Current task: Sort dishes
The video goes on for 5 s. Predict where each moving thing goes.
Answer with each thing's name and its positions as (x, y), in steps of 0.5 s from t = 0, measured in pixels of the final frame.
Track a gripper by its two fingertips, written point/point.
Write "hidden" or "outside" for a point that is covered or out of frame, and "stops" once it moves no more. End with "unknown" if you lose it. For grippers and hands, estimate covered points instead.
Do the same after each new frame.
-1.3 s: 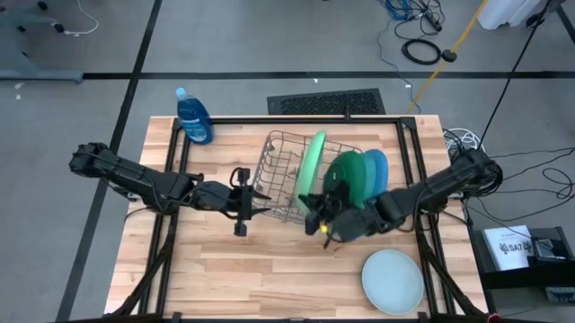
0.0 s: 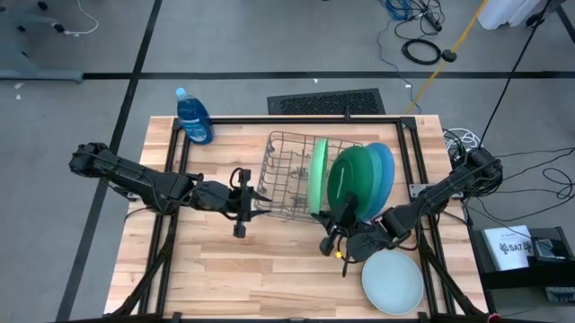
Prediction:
light green plate: (317, 177) (317, 177) (316, 178) (315, 179) (320, 179) (328, 184) (330, 188) (328, 187) (329, 184) (332, 183) (334, 184)
dark green plate: (350, 184) (351, 182) (352, 181) (353, 179) (353, 180) (353, 182) (353, 186) (354, 187) (355, 188) (359, 186) (362, 184)
blue plate: (371, 181) (372, 180) (373, 179) (374, 178) (374, 178) (374, 178) (374, 182) (375, 184) (376, 183) (380, 180) (383, 178)
robot's left gripper: (272, 201)/(271, 210) (272, 201)/(271, 210) (272, 201)/(271, 210) (288, 191)/(289, 199) (308, 180)/(308, 189) (315, 186)/(315, 195) (314, 187)/(315, 196) (314, 190)/(314, 198) (314, 193)/(313, 201) (313, 190)/(313, 199) (314, 199)/(313, 207)
robot's right gripper: (312, 212)/(312, 212) (312, 213)/(312, 213) (311, 214)/(311, 214) (310, 215)/(311, 214) (310, 216)/(311, 215) (308, 218)/(310, 215) (305, 217)/(309, 213) (308, 217)/(309, 217) (319, 218)/(319, 218) (326, 221)/(326, 221) (330, 224)/(330, 224)

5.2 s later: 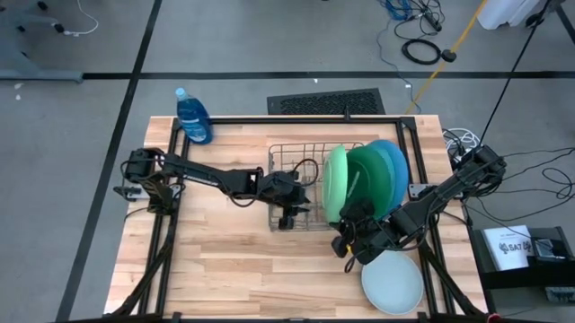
dark green plate: (363, 184) (364, 184) (365, 183) (367, 183) (361, 183) (358, 183) (356, 184) (354, 185) stops
blue plate: (384, 178) (385, 177) (386, 176) (387, 176) (381, 176) (377, 177) (376, 178) (374, 179) stops
robot's left gripper: (310, 202)/(309, 210) (303, 204)/(303, 211) (305, 204)/(304, 211) (320, 200)/(320, 207) (320, 203)/(320, 210) (319, 203)/(319, 211) (319, 204)/(319, 211) (319, 205)/(318, 212) (319, 204)/(318, 212) (318, 188)/(318, 195) (311, 185)/(310, 194)
robot's right gripper: (331, 226)/(331, 225) (334, 226)/(334, 226) (335, 226)/(335, 226) (335, 226)/(335, 226) (329, 226)/(332, 222) (325, 228)/(331, 219) (325, 229)/(330, 218) (331, 224)/(335, 212) (338, 217)/(342, 204) stops

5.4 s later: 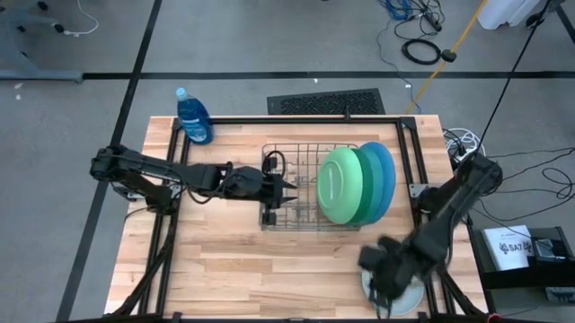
pale blue plate: (393, 282) (393, 282) (391, 282) (389, 282) (377, 274) (342, 250) (305, 223) (285, 198) (285, 187) (299, 186) (305, 185)
robot's left gripper: (296, 188)/(296, 197) (297, 189)/(296, 198) (297, 189)/(296, 198) (296, 189)/(296, 198) (296, 189)/(296, 198) (296, 191)/(296, 201) (266, 181)/(266, 191) (250, 170)/(251, 180) stops
robot's right gripper: (367, 283)/(369, 271) (370, 312)/(376, 302) (370, 308)/(372, 305) (375, 308)/(375, 307) (370, 298)/(370, 297) (343, 297)/(343, 297) (304, 250)/(304, 250) (276, 230)/(276, 230) (278, 209)/(278, 209) (302, 204)/(302, 204) (304, 205)/(304, 205)

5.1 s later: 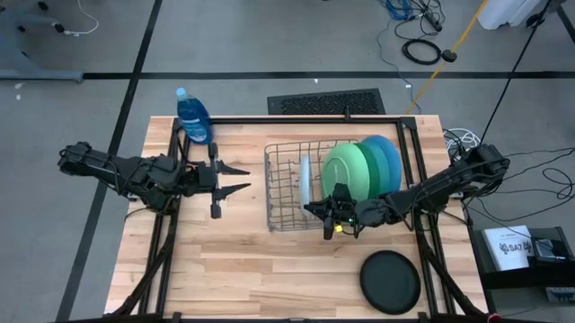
robot's left gripper: (251, 174)/(252, 184) (251, 174)/(252, 184) (251, 174)/(252, 184) (252, 177)/(252, 188) (260, 180)/(260, 190) (272, 182)/(272, 191) (274, 177)/(274, 186) stops
robot's right gripper: (304, 205)/(304, 205) (300, 200)/(300, 200) (300, 198)/(301, 198) (300, 201)/(303, 197) (296, 200)/(299, 194) (297, 196)/(301, 190) (294, 200)/(298, 190) (304, 212)/(303, 200) (312, 217)/(307, 208) (314, 209)/(311, 205) (319, 204)/(319, 204)

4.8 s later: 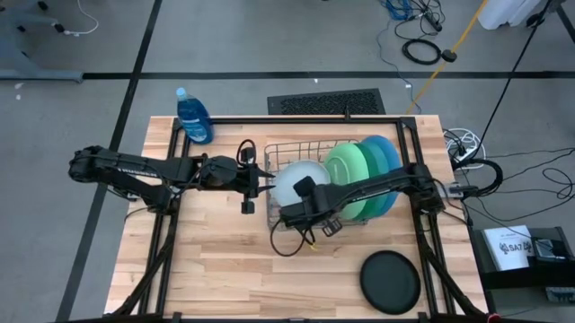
light green plate: (345, 180) (345, 180) (345, 180) (345, 180) (348, 177) (350, 175) (351, 173) (351, 173) (353, 173) (358, 170) (363, 168)
pale blue plate: (302, 188) (297, 182) (299, 179) (301, 177) (305, 179) (310, 181) (312, 183) (311, 185) (314, 184) (323, 182) (334, 179)
wire dish rack: (317, 184) (317, 184) (317, 184) (317, 184) (319, 183) (321, 183) (322, 182) (322, 182) (323, 182) (328, 179) (332, 177)
dark green plate: (355, 180) (355, 180) (355, 180) (355, 180) (358, 177) (360, 174) (361, 172) (361, 172) (362, 172) (368, 170) (374, 167)
teal plate: (366, 179) (366, 179) (366, 179) (366, 178) (368, 175) (370, 172) (371, 170) (371, 170) (372, 170) (378, 167) (384, 163)
blue plate: (377, 174) (377, 174) (377, 174) (378, 173) (380, 170) (382, 167) (383, 165) (383, 165) (384, 164) (389, 161) (394, 158)
robot's left gripper: (275, 177)/(275, 186) (275, 170)/(276, 179) (257, 170)/(258, 180) (254, 172)/(254, 181) (254, 172)/(254, 181) (254, 173)/(254, 183) (260, 179)/(259, 189) (285, 183)/(284, 191) (297, 181)/(297, 189) (312, 177)/(312, 185) (330, 170)/(329, 178)
robot's right gripper: (317, 205)/(316, 205) (304, 209)/(304, 208) (284, 210)/(284, 210) (297, 198)/(297, 198) (309, 197)/(309, 196) (310, 196)/(312, 196) (310, 195)/(313, 193) (309, 194)/(312, 192) (308, 194)/(310, 191) (311, 189)/(313, 186) (321, 190)/(323, 186)

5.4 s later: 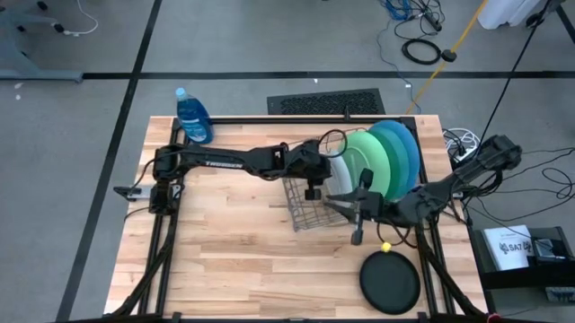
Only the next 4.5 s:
black plate: (390, 282) (390, 282) (390, 282) (390, 282) (391, 281) (390, 278) (387, 275) (358, 267) (325, 238) (299, 192)
robot's left gripper: (331, 168)/(331, 176) (315, 162)/(315, 171) (300, 168)/(301, 178) (296, 167)/(297, 177) (295, 175)/(296, 184) (284, 173)/(284, 182) (262, 166)/(264, 176) stops
robot's right gripper: (326, 202)/(327, 197) (350, 237)/(348, 224) (364, 284)/(364, 275) (365, 309)/(369, 300) (367, 305)/(373, 297) (367, 299)/(369, 296) (370, 298)/(370, 298) (355, 296)/(355, 296) (332, 270)/(332, 270) (306, 227)/(306, 227)

